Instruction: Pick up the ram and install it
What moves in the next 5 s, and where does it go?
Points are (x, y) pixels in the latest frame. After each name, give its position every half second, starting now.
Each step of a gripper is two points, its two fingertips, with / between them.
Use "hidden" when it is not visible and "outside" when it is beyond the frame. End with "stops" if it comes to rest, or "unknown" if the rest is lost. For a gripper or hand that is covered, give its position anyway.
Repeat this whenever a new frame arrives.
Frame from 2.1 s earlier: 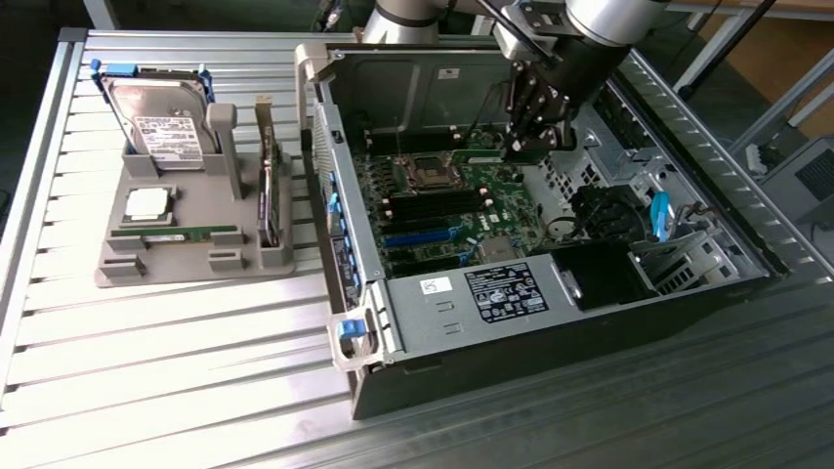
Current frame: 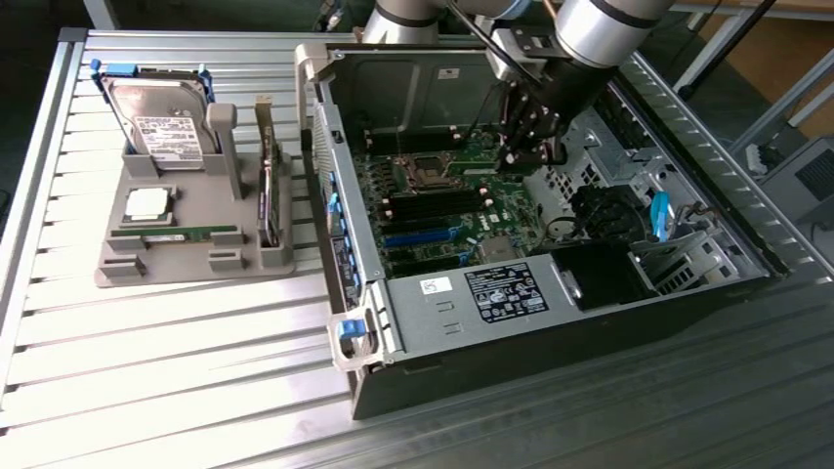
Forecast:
green RAM stick: (483, 169) (480, 172) (476, 174) (472, 177) (468, 179) (463, 181) (460, 184) (457, 186) (455, 190) (449, 193) (445, 195)
gripper: (501, 166)/(502, 167) (500, 168)/(501, 168) (500, 169)/(500, 170) (495, 172)/(495, 172) (485, 176)/(485, 177) (480, 179)/(481, 180) (477, 182)/(477, 183) (474, 184)/(474, 185) (472, 187)/(473, 188) (463, 190)/(463, 191) (461, 193)/(461, 194)

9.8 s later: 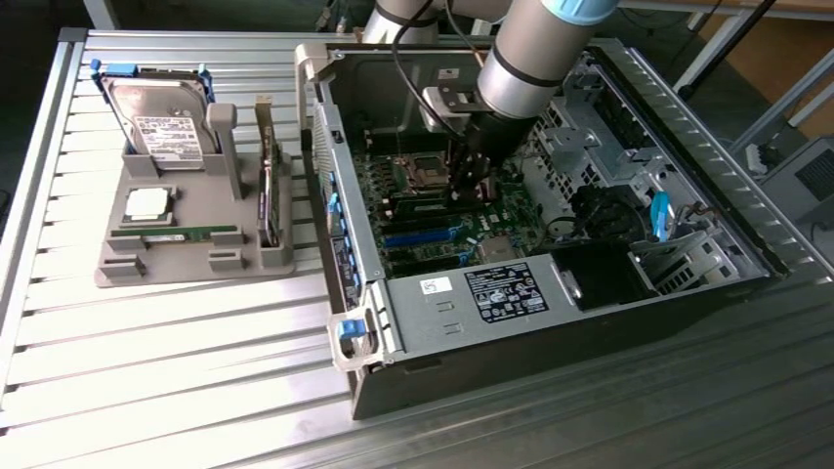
gripper: (452, 203)/(452, 203) (452, 199)/(453, 204) (453, 195)/(455, 200) (455, 189)/(457, 194) (460, 180)/(460, 180) (465, 176)/(465, 176) (481, 174)/(481, 174) (492, 172)/(492, 172) (506, 167)/(506, 167) (514, 165)/(514, 165) (514, 165)/(514, 165)

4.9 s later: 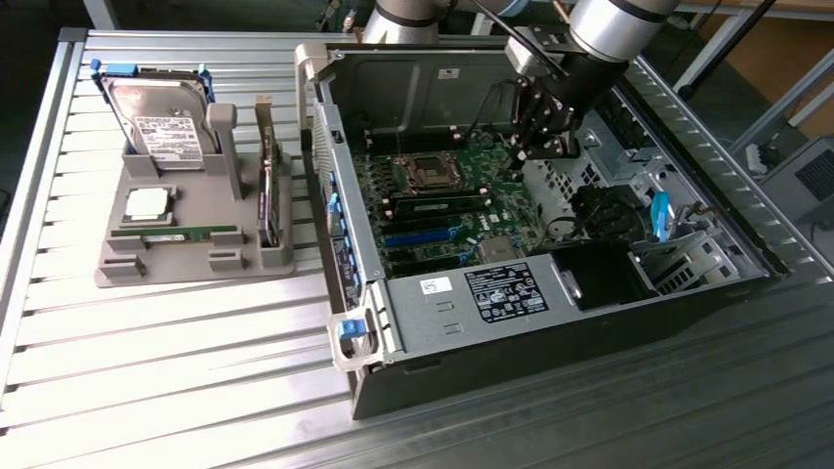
gripper: (514, 165)/(514, 165) (505, 166)/(505, 166) (493, 169)/(493, 169) (488, 175)/(488, 175) (486, 187)/(486, 187) (487, 191)/(487, 191) (486, 194)/(486, 194) (486, 196)/(486, 196) (487, 194)/(487, 194) (484, 192)/(484, 192) (462, 195)/(462, 195)

